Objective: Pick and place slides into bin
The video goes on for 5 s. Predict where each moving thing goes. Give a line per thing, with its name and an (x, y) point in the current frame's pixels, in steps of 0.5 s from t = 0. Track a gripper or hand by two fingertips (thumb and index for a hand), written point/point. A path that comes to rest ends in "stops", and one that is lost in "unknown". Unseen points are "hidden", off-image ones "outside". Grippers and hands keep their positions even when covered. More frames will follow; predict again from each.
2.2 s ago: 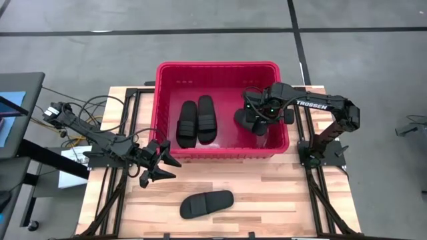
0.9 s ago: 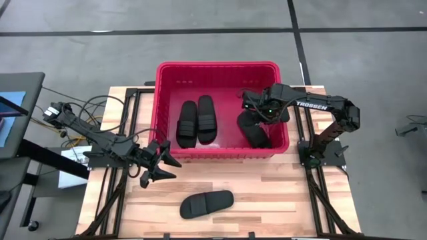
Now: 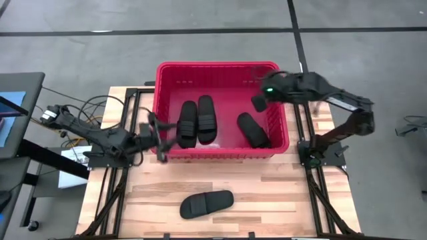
robot's left gripper: (180, 126)/(183, 137) (163, 91)/(172, 98) (150, 69)/(160, 74) (156, 66)/(166, 72) (160, 61)/(168, 72) (160, 63)/(166, 73) (166, 73)/(168, 85) (160, 73)/(164, 81) (149, 61)/(155, 67) (168, 109)/(167, 118) (170, 116)/(169, 124)
robot's right gripper: (265, 91)/(265, 91) (277, 77)/(277, 77) (275, 75)/(275, 75) (263, 99)/(263, 99) (261, 108)/(261, 108) (269, 117)/(269, 117) (268, 119)/(268, 119) (263, 123)/(263, 123) (260, 121)/(260, 121) (260, 121)/(260, 121) (260, 133)/(260, 133)

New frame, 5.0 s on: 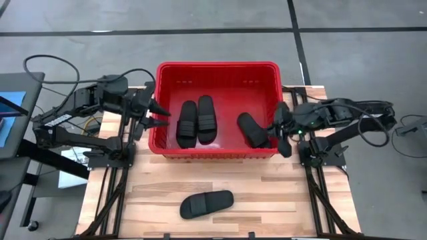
robot's right gripper: (260, 133)/(260, 133) (255, 159)/(255, 159) (241, 179)/(241, 179) (231, 190)/(232, 190) (225, 196)/(228, 195) (227, 196)/(234, 194) (229, 197)/(236, 194) (229, 196)/(236, 193) (228, 198)/(234, 194) (226, 202)/(230, 200) (228, 200)/(228, 200)

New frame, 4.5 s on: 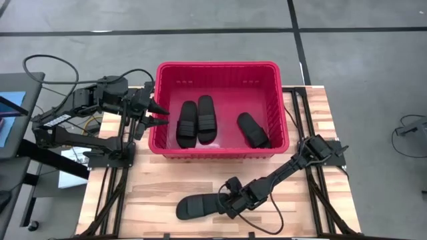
black slide sandal: (203, 206) (204, 206) (205, 206) (208, 192) (216, 154) (225, 119) (231, 103) (234, 103) (232, 110) (229, 116) (228, 119)
robot's left gripper: (169, 114)/(168, 122) (169, 114)/(168, 122) (169, 114)/(168, 122) (169, 115)/(168, 122) (169, 115)/(168, 122) (169, 100)/(170, 108) (164, 82)/(168, 90) stops
robot's right gripper: (226, 202)/(230, 200) (228, 200)/(228, 200) (228, 195)/(228, 194) (233, 177)/(234, 176) (241, 130)/(241, 130) (247, 96)/(247, 95) (248, 79)/(249, 79) (242, 83)/(242, 83) (236, 92)/(236, 92) (227, 94)/(227, 94) (224, 94)/(224, 94)

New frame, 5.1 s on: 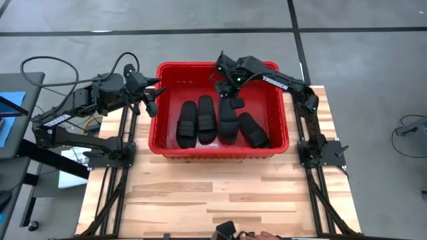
human hand: (246, 239)/(243, 235) (239, 238)/(235, 231) (243, 236)/(239, 228) (241, 233)/(238, 225) (240, 233)/(234, 225) outside outside outside outside outside outside
robot's right gripper: (226, 96)/(226, 96) (221, 98)/(221, 98) (226, 100)/(226, 100) (226, 101)/(226, 100) (227, 101)/(225, 96) (237, 98)/(235, 90) (240, 104)/(240, 97) (246, 116)/(246, 110) (243, 114)/(243, 109) (245, 119)/(244, 115) (244, 121)/(244, 116)

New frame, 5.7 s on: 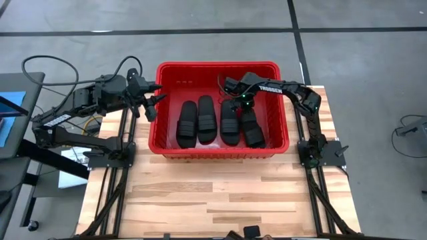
black slide sandal: (252, 129) (252, 129) (252, 129) (250, 128) (249, 123) stops
human hand: outside outside (265, 239)/(264, 235) (266, 238)/(265, 232) (270, 235)/(269, 226) (270, 234)/(268, 225) (271, 233)/(268, 224) outside outside outside outside
robot's left gripper: (163, 87)/(167, 94) (163, 87)/(167, 94) (163, 87)/(167, 94) (163, 87)/(167, 94) (163, 87)/(167, 94) (163, 87)/(167, 94) (163, 87)/(167, 94) (160, 85)/(164, 92) (115, 78)/(117, 87) (107, 103)/(106, 112) (114, 117)/(111, 125)
robot's right gripper: (247, 116)/(246, 111) (244, 112)/(243, 107) (247, 116)/(246, 111) (245, 109)/(245, 109) (246, 101)/(246, 101) (246, 99)/(246, 99) (245, 102)/(246, 99) (245, 96)/(245, 92) (242, 71)/(243, 68) (261, 97)/(261, 94) (257, 139)/(256, 135)

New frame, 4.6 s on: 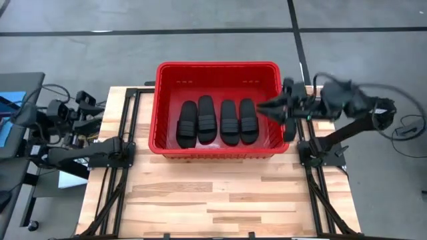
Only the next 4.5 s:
robot's left gripper: (107, 108)/(105, 117) (118, 117)/(116, 124) (139, 124)/(137, 131) (129, 122)/(125, 131) (161, 130)/(159, 137) (151, 149)/(148, 157) (151, 155)/(148, 163) (146, 158)/(142, 167) (144, 172)/(139, 179) (150, 171)/(145, 178)
robot's right gripper: (257, 108)/(257, 104) (258, 144)/(257, 140) (277, 158)/(275, 154) (298, 170)/(295, 166) (297, 169)/(294, 165) (292, 174)/(289, 170) (294, 170)/(292, 167) (294, 173)/(292, 170) stops

